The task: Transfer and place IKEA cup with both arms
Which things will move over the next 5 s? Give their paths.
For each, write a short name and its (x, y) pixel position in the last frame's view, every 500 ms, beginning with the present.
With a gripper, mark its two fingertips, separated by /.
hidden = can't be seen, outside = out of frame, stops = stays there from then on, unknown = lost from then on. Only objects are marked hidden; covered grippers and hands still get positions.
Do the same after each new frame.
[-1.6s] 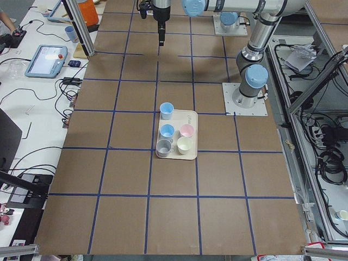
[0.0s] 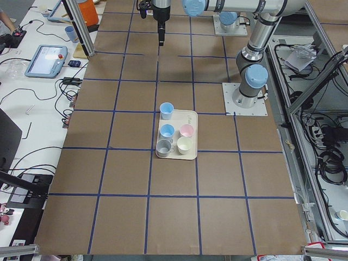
robot's left gripper: (161, 46)/(161, 35) (161, 46)/(160, 35) (161, 46)/(160, 35) (162, 46)/(161, 35) (162, 46)/(161, 35) (161, 46)/(161, 35) (161, 46)/(161, 35) (161, 46)/(161, 34) (161, 45)/(160, 34) (161, 45)/(160, 34) (160, 42)/(158, 28)

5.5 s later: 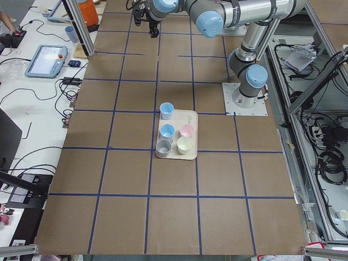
robot's left gripper: (151, 34)/(148, 14) (142, 18)/outside (148, 6)/outside outside (152, 1)/outside (146, 5)/outside (141, 12)/outside (143, 10)/outside (145, 8)/outside stops

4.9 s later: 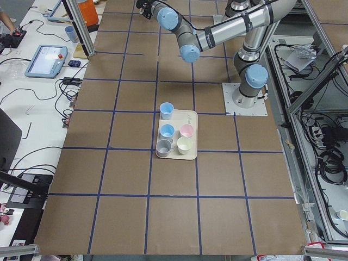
yellow cup: hidden hidden hidden hidden hidden hidden hidden hidden hidden (164, 74) (180, 92)
robot's left gripper: (144, 7)/outside (145, 3)/outside outside outside outside outside outside (132, 28)/(132, 27) (146, 59)/(146, 58) (163, 80)/(164, 79) (179, 99)/(179, 99)

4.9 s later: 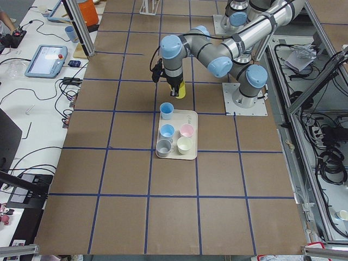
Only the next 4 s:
yellow cup: (179, 90) (187, 108) (189, 112) (190, 114) stops
robot's left gripper: (178, 97)/(178, 96) (186, 115)/(186, 114) (188, 118)/(188, 117) (188, 119)/(188, 117) (186, 124)/(188, 113) (175, 114)/(175, 100) (159, 73)/(159, 59) (162, 45)/(163, 33) (166, 44)/(165, 33)

